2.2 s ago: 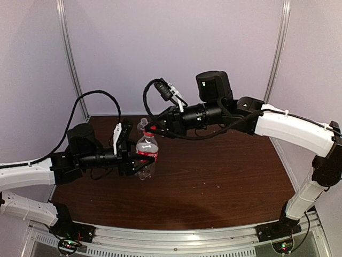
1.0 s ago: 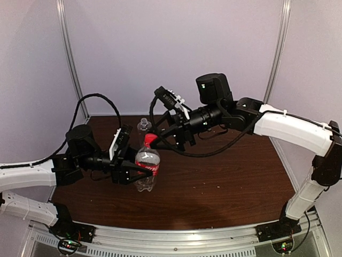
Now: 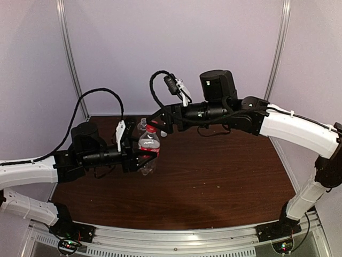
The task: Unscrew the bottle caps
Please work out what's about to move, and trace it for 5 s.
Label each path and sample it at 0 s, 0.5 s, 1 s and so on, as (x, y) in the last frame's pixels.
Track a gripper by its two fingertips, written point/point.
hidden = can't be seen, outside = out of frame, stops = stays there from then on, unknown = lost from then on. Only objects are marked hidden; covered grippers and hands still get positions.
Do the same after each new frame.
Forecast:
clear cola bottle with red label: (149, 150) (149, 150) (149, 150) (148, 161) (148, 168) (149, 165) (149, 159) (149, 151) (148, 149) (147, 149) (146, 153)
red bottle cap: (152, 125) (152, 125) (152, 125) (151, 134) (151, 139) (152, 138) (151, 131) (151, 124) (150, 123) (150, 122) (149, 126)
robot's left gripper: (151, 145)/(156, 154) (150, 145)/(155, 154) (150, 145)/(155, 154) (153, 152)/(154, 164) (156, 163)/(152, 175) (156, 161)/(153, 173) (154, 152)/(155, 163) (151, 145)/(155, 154) (150, 143)/(155, 152) stops
robot's right gripper: (147, 121)/(160, 117) (146, 124)/(154, 121) (147, 126)/(151, 125) (148, 135)/(148, 130) (151, 144)/(149, 139) (153, 146)/(150, 137) (158, 137)/(159, 126) (153, 113)/(163, 108) (144, 118)/(156, 115) (144, 123)/(151, 120) (144, 122)/(149, 120)

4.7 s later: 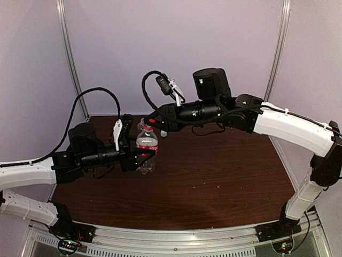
clear cola bottle with red label: (147, 149) (145, 157) (146, 168) (147, 167) (147, 163) (147, 156) (148, 151) (148, 150) stops
red bottle cap: (150, 122) (148, 130) (150, 140) (150, 138) (149, 134) (149, 128) (150, 123) stops
robot's left gripper: (149, 143)/(154, 151) (150, 150)/(152, 161) (153, 162)/(150, 174) (154, 162)/(152, 173) (153, 157)/(152, 169) (152, 148)/(153, 160) (152, 144)/(156, 155) (150, 142)/(155, 151) stops
robot's right gripper: (144, 122)/(149, 120) (146, 130)/(147, 126) (150, 142)/(147, 136) (152, 141)/(149, 136) (153, 141)/(150, 133) (157, 141)/(155, 128) (155, 109)/(166, 104) (141, 119)/(155, 115) (140, 121)/(150, 118) stops

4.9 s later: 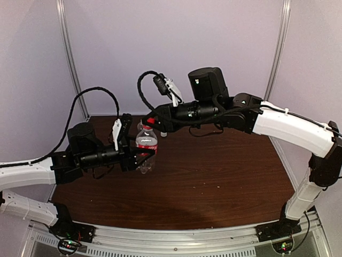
clear cola bottle with red label: (146, 148) (146, 149) (145, 158) (141, 156) (138, 150) (137, 150) (138, 150) (139, 151) (145, 155) (148, 158) (148, 158)
red bottle cap: (150, 121) (150, 122) (154, 120) (167, 115) (188, 134) (200, 154) (201, 157) stops
robot's left gripper: (148, 142)/(154, 151) (147, 142)/(153, 151) (152, 152)/(152, 164) (151, 152)/(149, 165) (139, 143)/(145, 153) (138, 144)/(145, 153) (139, 145)/(145, 154) (140, 145)/(146, 154) (146, 150)/(152, 159) (150, 153)/(154, 163) (150, 153)/(154, 163)
robot's right gripper: (143, 122)/(148, 120) (144, 121)/(148, 120) (147, 126)/(147, 123) (157, 117)/(158, 114) (186, 137)/(190, 135) (194, 152)/(199, 150) (195, 156)/(202, 153) (192, 139)/(206, 134) (169, 127)/(178, 117) (146, 144)/(154, 133) (145, 143)/(148, 139)

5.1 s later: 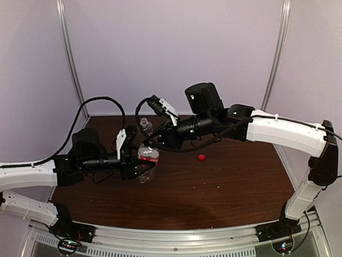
clear cola bottle with red label: (148, 158) (157, 151) (195, 128) (201, 137) (199, 139) stops
robot's left gripper: (150, 153)/(154, 163) (142, 144)/(152, 161) (120, 133)/(135, 147) (117, 135)/(133, 147) (118, 136)/(134, 149) (118, 138)/(134, 150) (117, 138)/(134, 150) (112, 138)/(130, 149) (96, 133)/(116, 139) (90, 124)/(110, 130) (90, 130)/(109, 136)
robot's right gripper: (145, 143)/(148, 139) (156, 135)/(160, 131) (194, 115)/(200, 113) (199, 126)/(204, 124) (195, 126)/(200, 124) (193, 128)/(199, 126) (191, 132)/(204, 127) (199, 123)/(217, 118) (219, 117)/(239, 114) (235, 121)/(255, 117) (235, 127)/(255, 122)

